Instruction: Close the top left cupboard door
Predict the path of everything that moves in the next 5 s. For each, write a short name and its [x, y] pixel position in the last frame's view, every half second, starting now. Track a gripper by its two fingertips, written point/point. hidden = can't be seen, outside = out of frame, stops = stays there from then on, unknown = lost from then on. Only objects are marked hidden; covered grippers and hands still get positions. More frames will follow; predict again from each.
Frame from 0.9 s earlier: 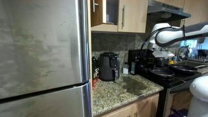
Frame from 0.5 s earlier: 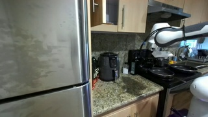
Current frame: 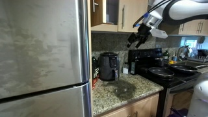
wooden cupboard door: [98, 10] [98, 10] [98, 10] [98, 10] [98, 10] [98, 10] [98, 10] [98, 10] [102, 10] [109, 12] [108, 13]
robot gripper: [128, 47]/[136, 47] [127, 33]/[134, 36] [127, 18]/[132, 25] [126, 5]/[130, 14] [123, 6]/[127, 15] [120, 7]/[123, 16] [112, 4]/[118, 11] [100, 5]/[109, 9] [106, 1]/[116, 3] [129, 8]/[138, 9] [141, 22]/[149, 25]

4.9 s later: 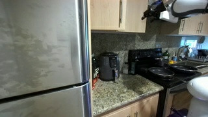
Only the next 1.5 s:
robot gripper: [142, 19]/[150, 21] [140, 29]/[146, 35] [132, 24]/[138, 31] [129, 22]/[135, 28]

